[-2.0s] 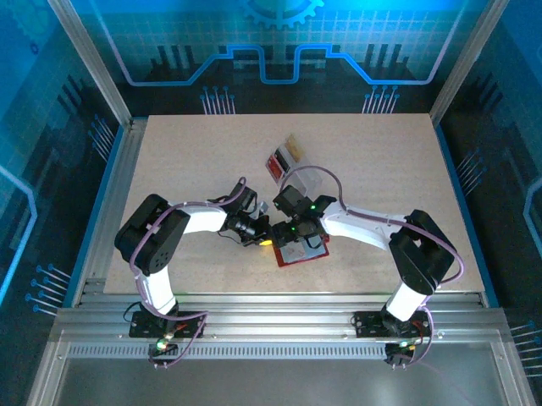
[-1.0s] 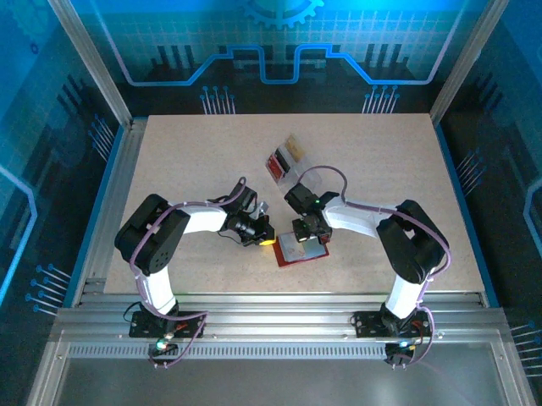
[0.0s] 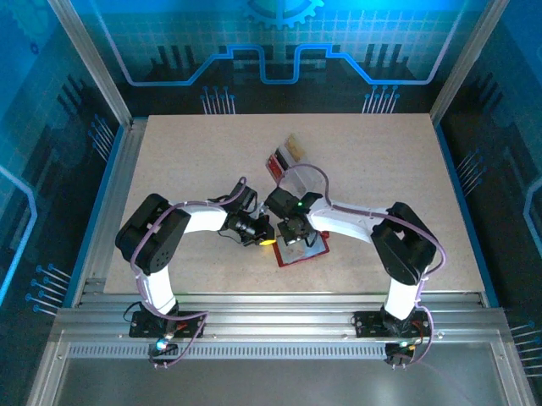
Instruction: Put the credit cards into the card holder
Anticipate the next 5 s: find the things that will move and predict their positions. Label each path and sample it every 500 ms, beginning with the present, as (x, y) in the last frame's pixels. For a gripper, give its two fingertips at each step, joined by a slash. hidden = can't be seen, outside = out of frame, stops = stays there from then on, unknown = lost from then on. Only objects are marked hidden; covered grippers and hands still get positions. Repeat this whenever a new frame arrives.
red card holder with clear sleeves: (302, 248) (303, 249) (305, 250) (305, 251) (305, 252) (305, 252) (305, 252) (304, 252) (302, 252) (293, 248) (286, 245)
robot's left gripper: (274, 242)/(274, 242) (276, 242)/(276, 242) (278, 242)/(278, 242) (281, 242)/(281, 242) (281, 242)/(281, 242) (281, 242)/(281, 242) (281, 242)/(281, 242) (281, 242)/(281, 242) (278, 242)/(280, 241) (261, 244)/(268, 240) (259, 243)/(267, 241)
robot's right gripper: (297, 233)/(297, 233) (293, 240)/(294, 239) (285, 243)/(297, 241) (299, 249)/(315, 248) (313, 258)/(329, 258) (310, 253)/(319, 253) (297, 251)/(297, 251) (294, 255)/(294, 255) (278, 255)/(290, 253) (260, 252)/(277, 248) (258, 252)/(276, 248)

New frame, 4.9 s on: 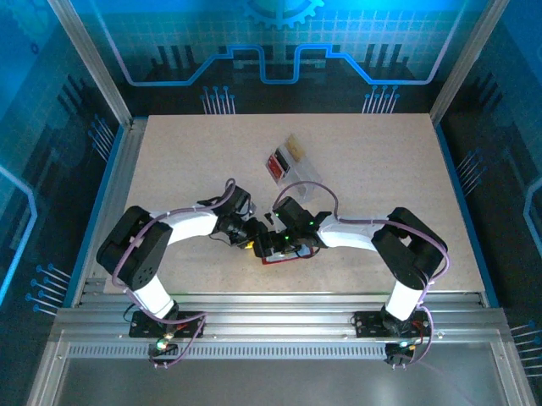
robot's right gripper: (257, 251)/(276, 248) (258, 254)/(276, 249) (267, 243)/(288, 238) (292, 159)/(312, 155) (296, 172)/(315, 164) (296, 180)/(312, 172) (302, 178)/(312, 171) (305, 175)/(310, 171) (306, 173)/(309, 171) (303, 173)/(303, 173) (304, 184)/(304, 184)

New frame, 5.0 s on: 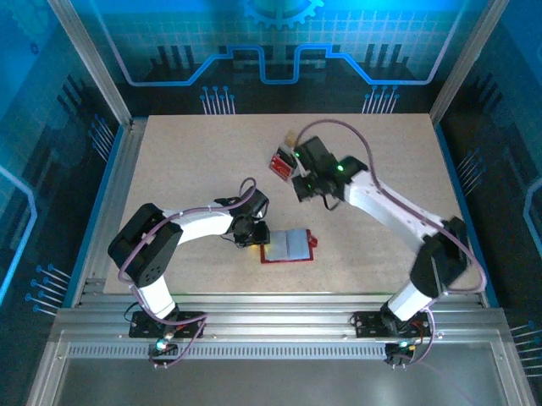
pale pink credit card: hidden (296, 233) (290, 229) (293, 229) (293, 229) (294, 229) (294, 229) (292, 230) (290, 231) (290, 241) (290, 244)
robot's right gripper: (304, 185)/(304, 185) (300, 229)/(300, 229) (295, 226)/(295, 226) (299, 226)/(299, 226) (298, 227)/(298, 227) (298, 227)/(298, 227) (299, 227)/(299, 227) (297, 227)/(297, 227) (294, 228)/(294, 228) (298, 238)/(298, 238) (298, 242)/(298, 242)

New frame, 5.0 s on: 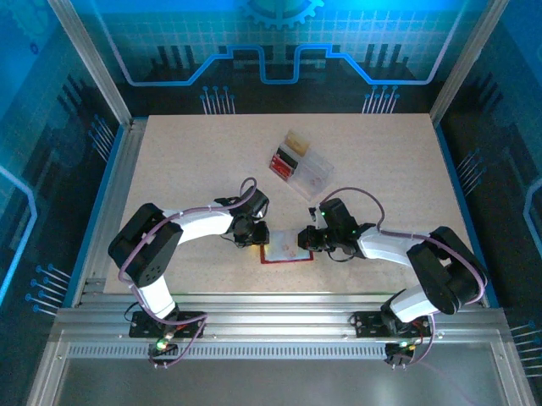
pale pink credit card: (290, 244) (287, 244) (282, 245) (277, 246) stops
robot's right gripper: (298, 242)/(298, 242) (295, 242)/(295, 242) (288, 242)/(288, 242) (282, 243)/(283, 243) (281, 237)/(292, 236) (295, 232)/(302, 230) (296, 239)/(302, 237) (295, 236)/(295, 236) (277, 234)/(277, 234) (270, 237)/(279, 236) (266, 236)/(281, 236)

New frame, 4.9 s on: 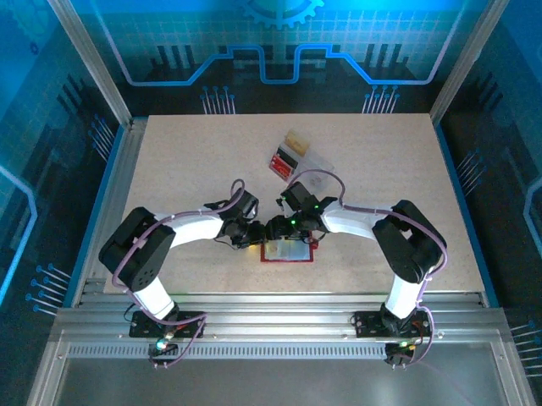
robot's left gripper: (258, 244)/(265, 242) (251, 248)/(260, 245) (240, 252)/(251, 247) (247, 251)/(259, 248) (259, 249)/(270, 246) (259, 250)/(270, 248) (259, 251)/(269, 249) (259, 252)/(268, 249) (259, 252)/(268, 249) (255, 252)/(267, 248) (251, 253)/(261, 250)
robot's right gripper: (267, 236)/(280, 236) (261, 235)/(275, 235) (247, 217)/(261, 215) (295, 224)/(302, 223) (295, 233)/(303, 231) (297, 237)/(304, 234) (293, 233)/(293, 233) (271, 234)/(276, 233) (270, 235)/(281, 235) (267, 235)/(280, 236) (262, 235)/(275, 236)

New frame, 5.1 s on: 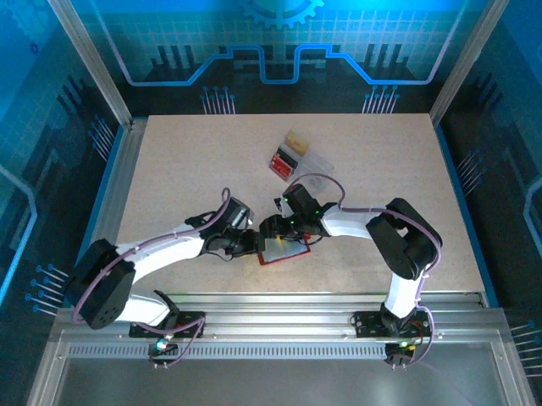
robot's left gripper: (254, 250)/(263, 248) (267, 249)/(269, 249) (268, 254)/(269, 254) (271, 252)/(272, 252) stops
robot's right gripper: (262, 234)/(274, 236) (265, 235)/(271, 236) (265, 234)/(272, 235) (273, 190)/(290, 187) (302, 177)/(316, 169) (310, 173)/(322, 165) (313, 173)/(321, 167) (318, 170)/(323, 166) stops

